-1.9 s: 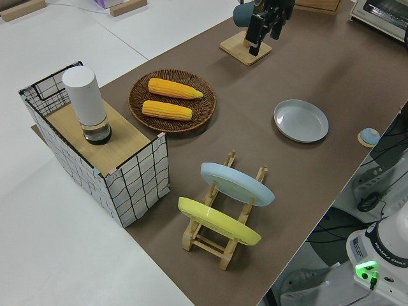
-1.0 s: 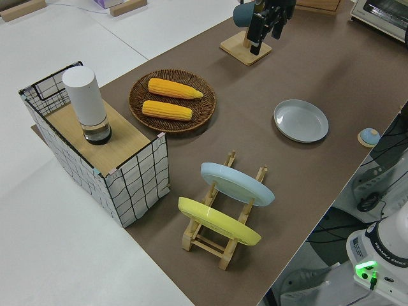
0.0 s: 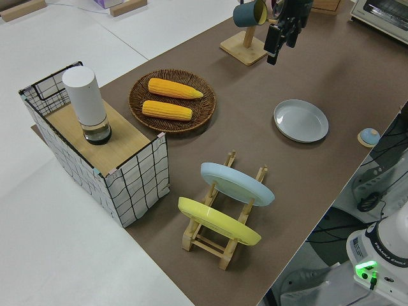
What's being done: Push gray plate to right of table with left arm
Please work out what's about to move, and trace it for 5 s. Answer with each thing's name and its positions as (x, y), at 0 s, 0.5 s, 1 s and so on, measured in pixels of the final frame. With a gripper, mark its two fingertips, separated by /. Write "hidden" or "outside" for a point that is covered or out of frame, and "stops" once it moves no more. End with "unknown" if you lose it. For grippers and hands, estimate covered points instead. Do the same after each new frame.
black robot gripper: (271, 63)/(290, 47) (275, 80)/(293, 63) (276, 92)/(294, 75) (278, 104)/(295, 87) (279, 116)/(295, 99) (279, 127)/(295, 110) (279, 137)/(296, 118) (280, 140)/(296, 122) (281, 139)/(295, 124) (285, 136)/(294, 125) (288, 132)/(293, 126)

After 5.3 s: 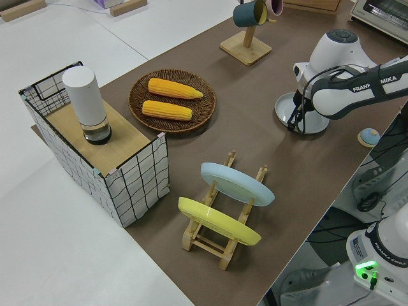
gray plate: (302, 113) (310, 102) (320, 92) (331, 82) (341, 74) (348, 67) (352, 64) (356, 60) stops
black robot gripper: (290, 130)/(293, 127) (300, 119)/(302, 116) (311, 109)/(314, 106) (325, 99)/(328, 96) (337, 89)/(340, 87) (344, 83)/(347, 80) (349, 79)/(351, 76) (353, 75)/(356, 73) (353, 74)/(362, 66) (346, 73)/(359, 61) (328, 72)/(342, 59)

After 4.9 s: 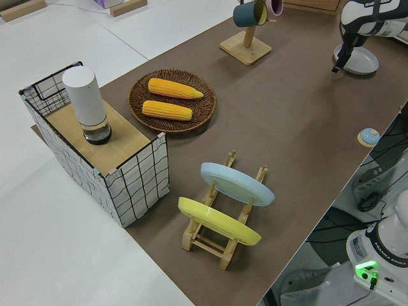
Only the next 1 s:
black robot gripper: (334, 72)/(348, 59) (310, 71)/(325, 57) (287, 69)/(302, 54)

